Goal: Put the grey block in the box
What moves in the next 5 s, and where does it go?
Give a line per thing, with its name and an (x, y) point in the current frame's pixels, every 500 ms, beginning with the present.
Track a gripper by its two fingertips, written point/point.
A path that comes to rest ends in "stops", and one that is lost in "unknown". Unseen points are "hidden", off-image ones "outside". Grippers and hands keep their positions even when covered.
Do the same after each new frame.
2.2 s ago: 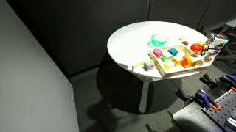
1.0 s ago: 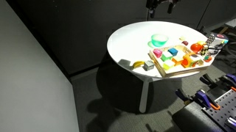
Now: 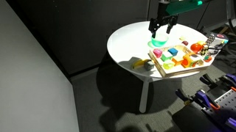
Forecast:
gripper: (168, 33)/(154, 37) (168, 38)/(155, 42) (168, 38)/(155, 42) (166, 45)/(154, 49) (162, 50)/(151, 55) (158, 51)/(148, 56) (155, 54)/(144, 58) (153, 57)/(144, 62) (153, 59)/(143, 64) stops

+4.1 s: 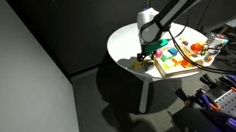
grey block: (149, 65) (149, 65) (149, 65) (149, 65) (148, 64) (151, 61) (156, 57) (165, 54) (170, 51) (175, 48) (182, 45)
gripper: (153, 59)/(143, 64) (153, 59)/(143, 64) (153, 60)/(143, 65) (151, 62)/(145, 65) (151, 61)/(145, 64) (152, 57)/(146, 60) (160, 53)/(153, 56) (169, 51)/(162, 53) (174, 48)/(166, 49) (178, 46)/(170, 46) (186, 45)/(178, 45)

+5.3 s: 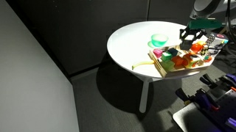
grey block: (186, 45) (189, 44) (190, 44) (188, 47) (186, 50) (184, 52) stops
gripper: (190, 44)/(182, 44) (196, 41)/(187, 41) (195, 43)/(186, 43) (194, 46)/(184, 46) (192, 46)/(178, 46) (186, 47)/(173, 49) (192, 47)/(178, 50) (191, 44)/(177, 47) (191, 39)/(176, 44) (194, 34)/(178, 39) (197, 33)/(181, 37)

